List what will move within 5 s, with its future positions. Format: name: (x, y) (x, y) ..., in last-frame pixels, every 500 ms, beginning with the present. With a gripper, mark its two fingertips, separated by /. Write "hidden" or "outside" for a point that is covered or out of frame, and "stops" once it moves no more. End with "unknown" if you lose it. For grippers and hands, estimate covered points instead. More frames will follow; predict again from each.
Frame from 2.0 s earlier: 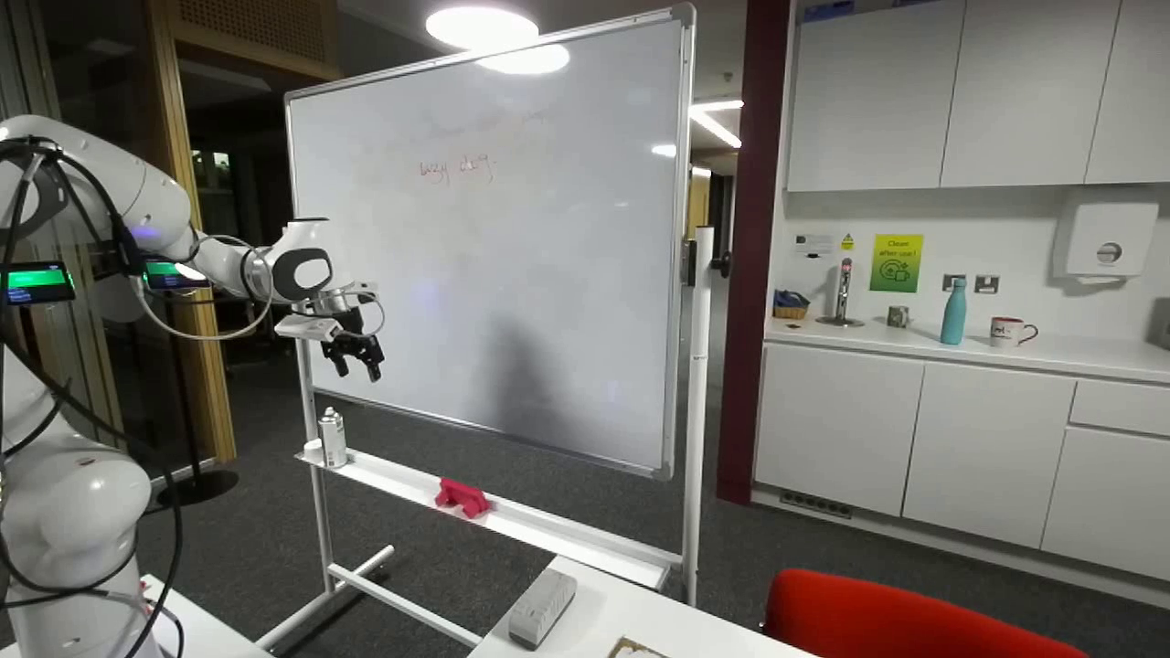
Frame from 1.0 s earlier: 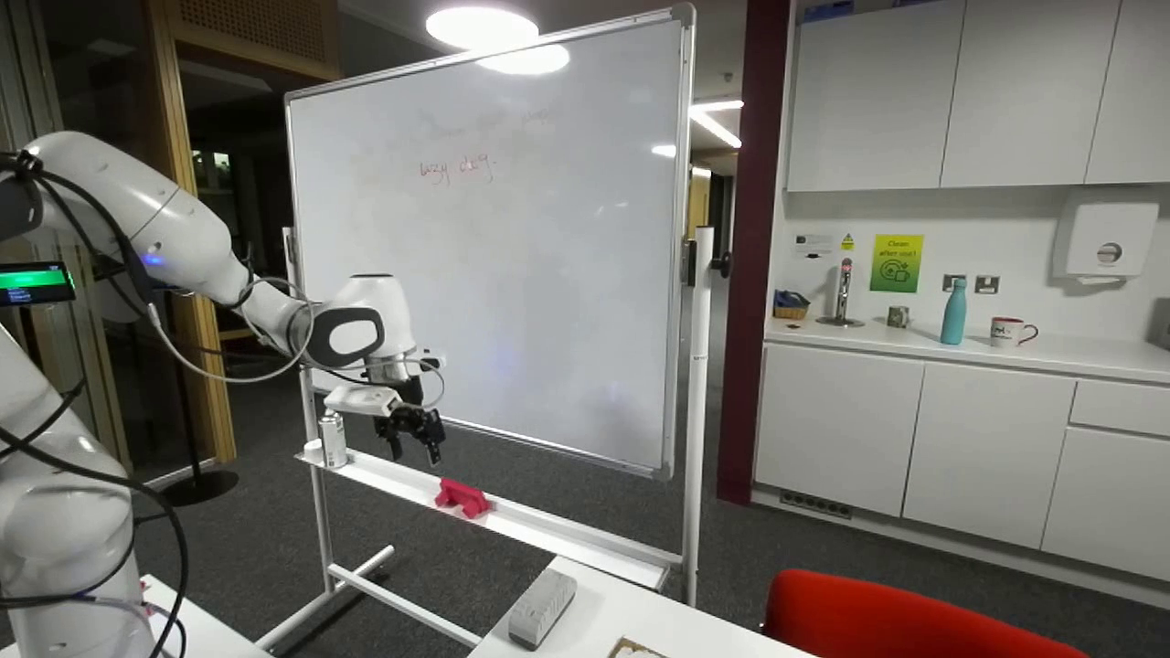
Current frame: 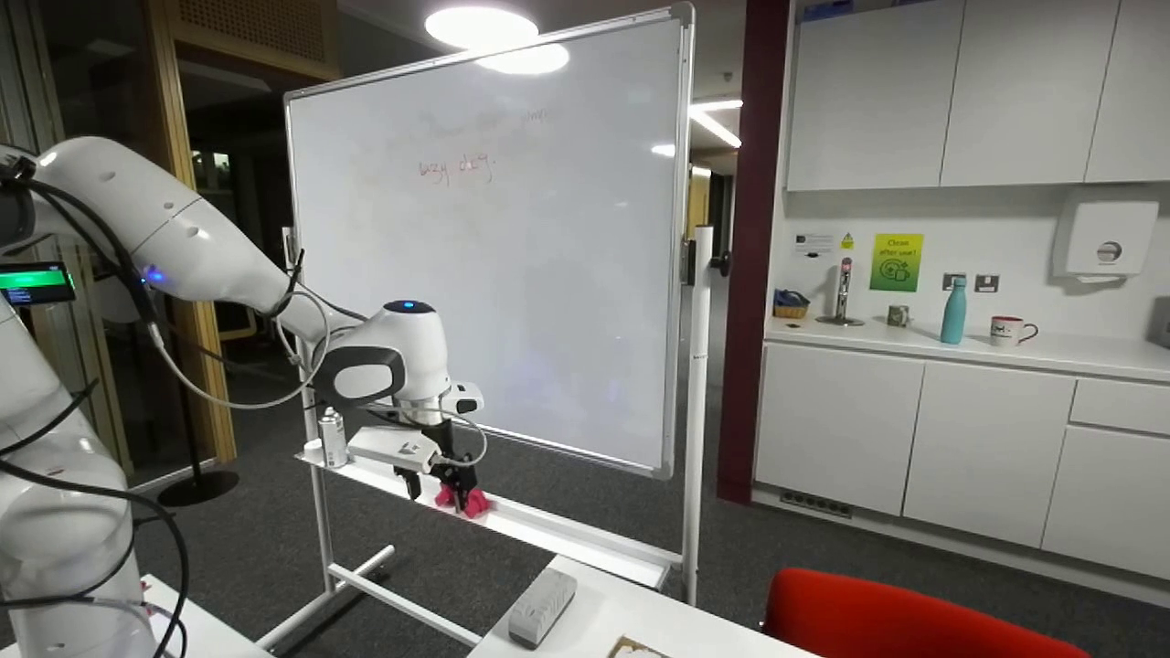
grey whiteboard eraser: (541, 607) (541, 607) (541, 607) (541, 607) (541, 607) (541, 607) (541, 607) (541, 607) (541, 607) (541, 607) (509, 572)
gripper: (461, 509)/(419, 498) (483, 496)/(440, 488) (520, 519)/(476, 508) (551, 550)/(507, 537) (552, 549)/(508, 537) (554, 563)/(511, 553) (559, 588)/(515, 577) (560, 600)/(517, 588) (560, 601)/(522, 592) (558, 602)/(531, 596) (537, 576)/(510, 573)

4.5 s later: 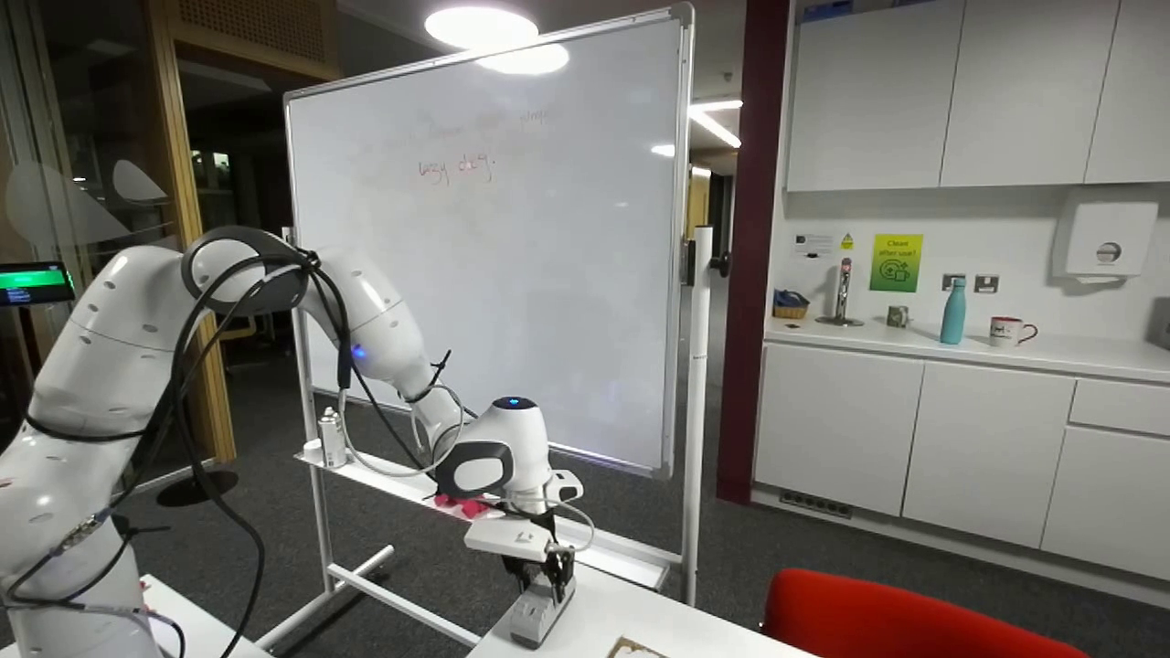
grey whiteboard eraser: (541, 607) (507, 570) (473, 533) (437, 519) (430, 520) (430, 521) (425, 509) (405, 478) (379, 444) (367, 429) (358, 417)
gripper: (558, 602)/(531, 596) (534, 573)/(507, 570) (488, 527)/(461, 526) (445, 509)/(419, 511) (445, 515)/(418, 516) (445, 515)/(418, 516) (444, 513)/(417, 515) (423, 466)/(397, 470) (388, 437)/(363, 443) (383, 429)/(357, 435) (375, 409)/(349, 415)

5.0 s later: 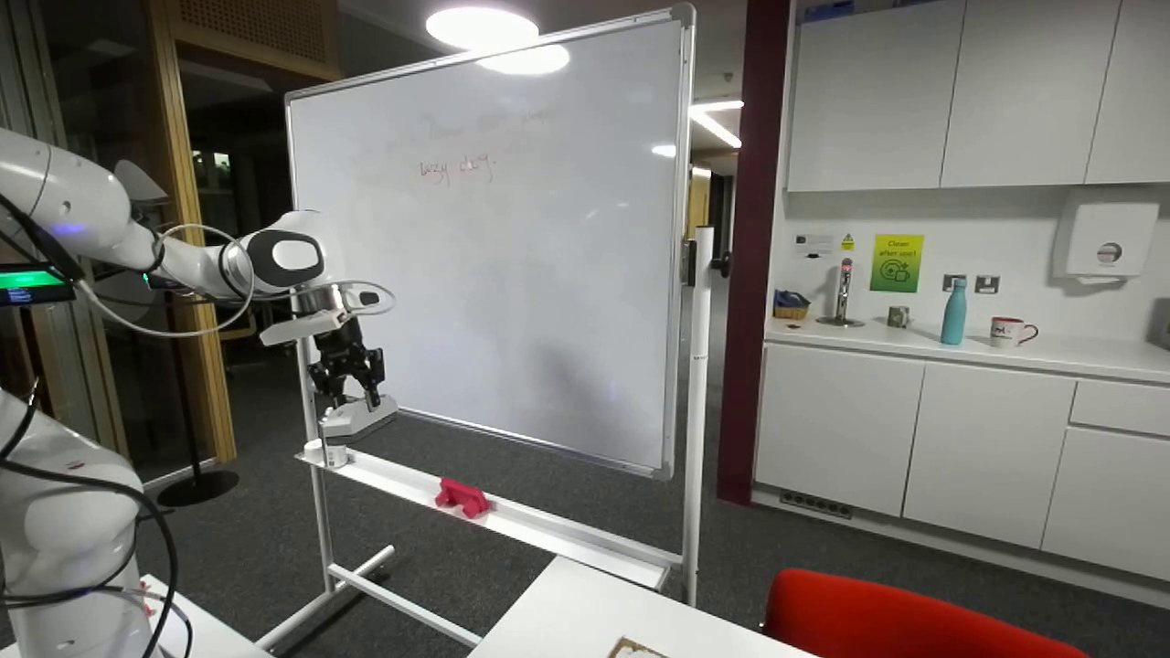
grey whiteboard eraser: (358, 417) (370, 406) (386, 331) (382, 290) (384, 287) (404, 236) (423, 186) (426, 183) (430, 181) (445, 177) (451, 170)
gripper: (375, 409)/(349, 415) (385, 398)/(360, 404) (398, 325)/(375, 331) (393, 283)/(371, 289) (396, 280)/(374, 286) (415, 211)/(395, 219) (431, 170)/(413, 183) (432, 175)/(414, 188) (435, 172)/(417, 185) (449, 169)/(432, 182) (457, 156)/(441, 170)

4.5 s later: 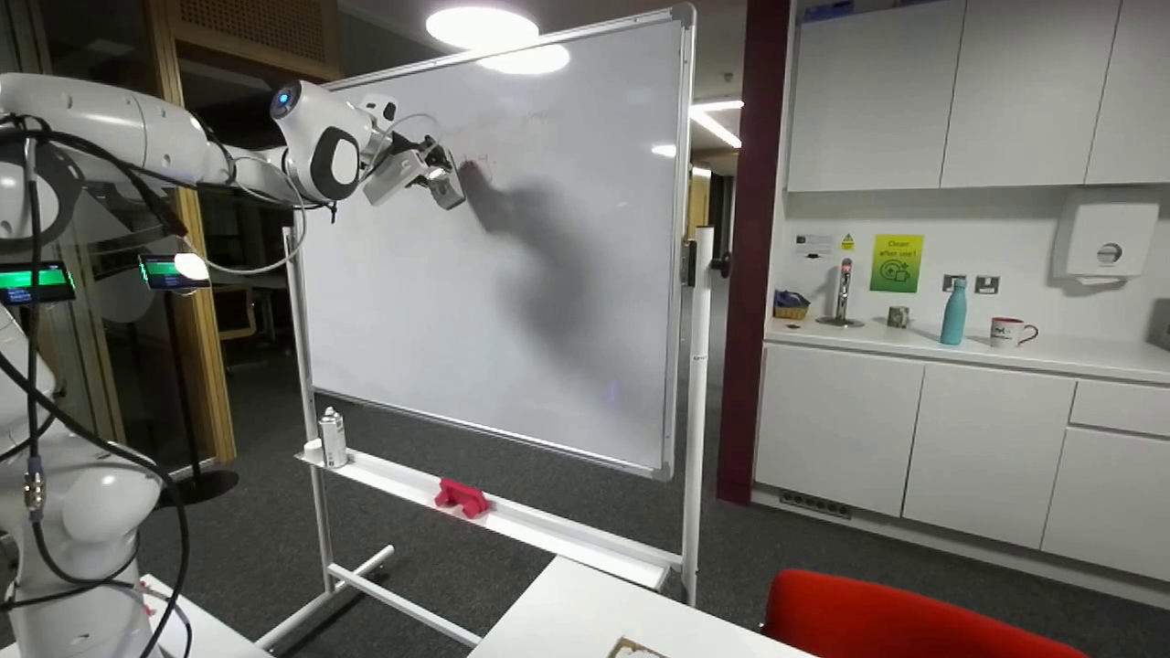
grey whiteboard eraser: (446, 177) (451, 169) (456, 161) (459, 155) (460, 155) (472, 142) (478, 133) (473, 136) (468, 139) (465, 144) (492, 139)
gripper: (450, 169)/(433, 182) (457, 155)/(441, 169) (463, 145)/(448, 160) (462, 147)/(446, 161) (464, 148)/(447, 160) (472, 142)/(454, 152) (504, 107)/(486, 118) (491, 118)/(473, 130) (468, 135)/(451, 148) (469, 138)/(452, 150) (501, 135)/(482, 144)

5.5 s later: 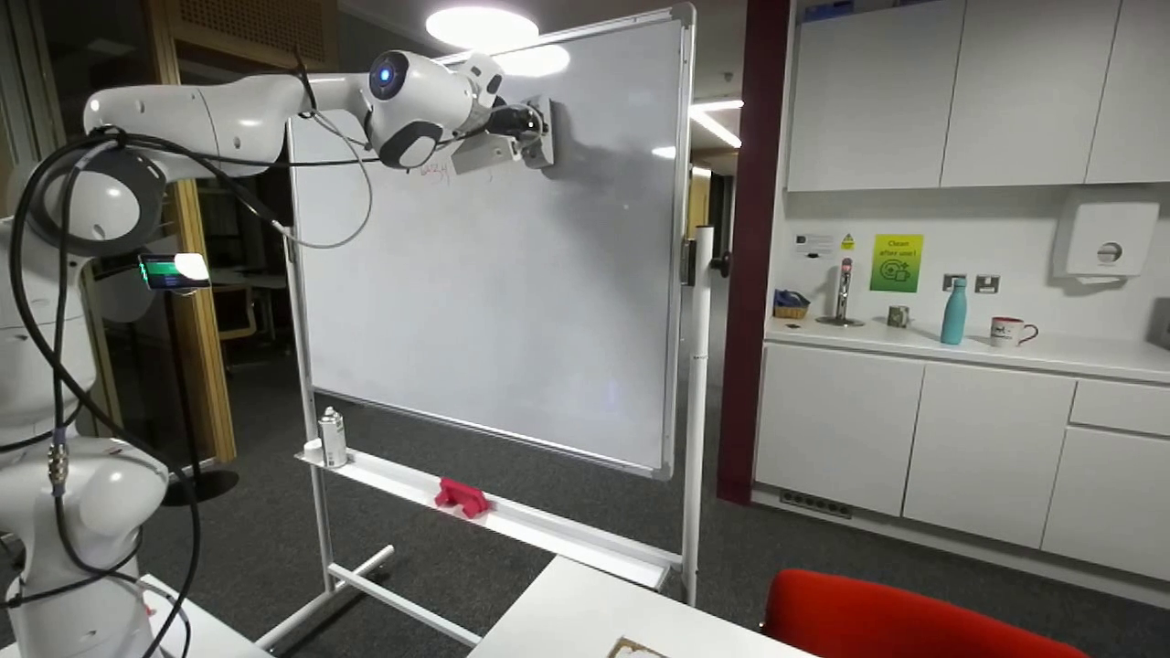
grey whiteboard eraser: (536, 133) (536, 133) (525, 136) (511, 137) (508, 137) (508, 138) (505, 141) (502, 146) (488, 169) (474, 187) (470, 192)
gripper: (546, 130)/(525, 137) (549, 129)/(529, 137) (531, 132)/(511, 142) (516, 132)/(497, 144) (514, 132)/(495, 144) (515, 131)/(497, 143) (513, 132)/(495, 145) (507, 140)/(490, 152) (493, 164)/(476, 176) (479, 184)/(462, 195) (475, 187)/(458, 200)

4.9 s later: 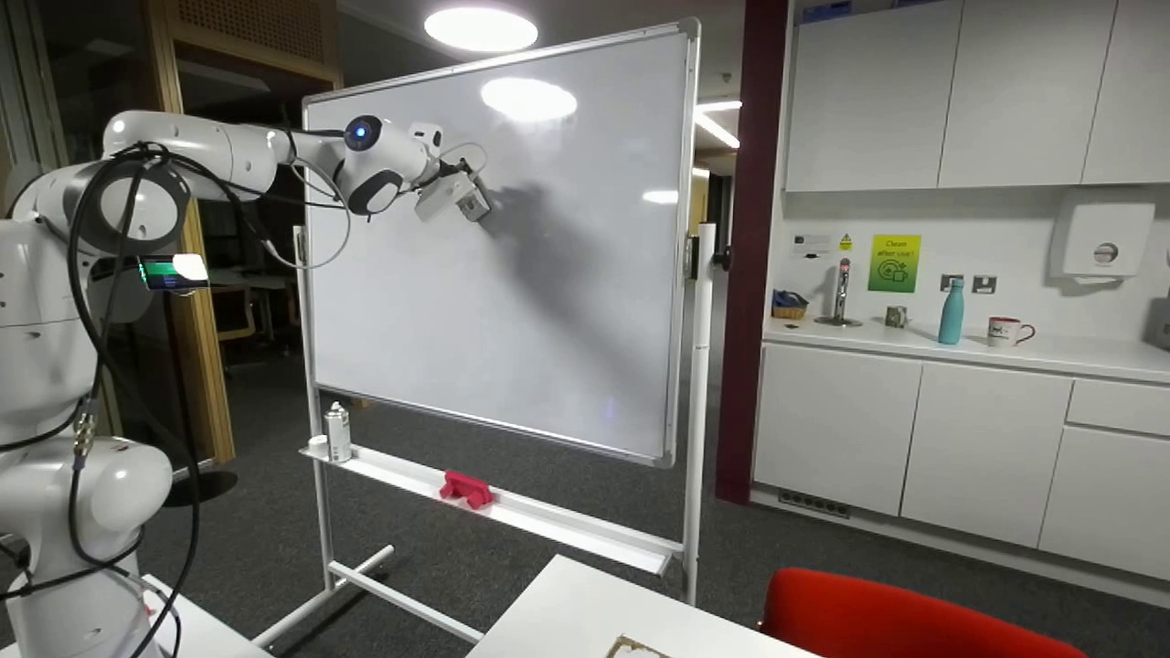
grey whiteboard eraser: (470, 192) (466, 187) (459, 174) (457, 163) (458, 155) (453, 156) (442, 166) (436, 173) (438, 163) (441, 141) (442, 145)
gripper: (475, 187)/(459, 200) (470, 183)/(454, 197) (461, 166)/(445, 180) (462, 156)/(445, 171) (464, 143)/(448, 157) (459, 146)/(443, 161) (443, 160)/(428, 175) (438, 167)/(424, 182) (438, 159)/(424, 174) (444, 124)/(429, 138) (445, 138)/(430, 152)

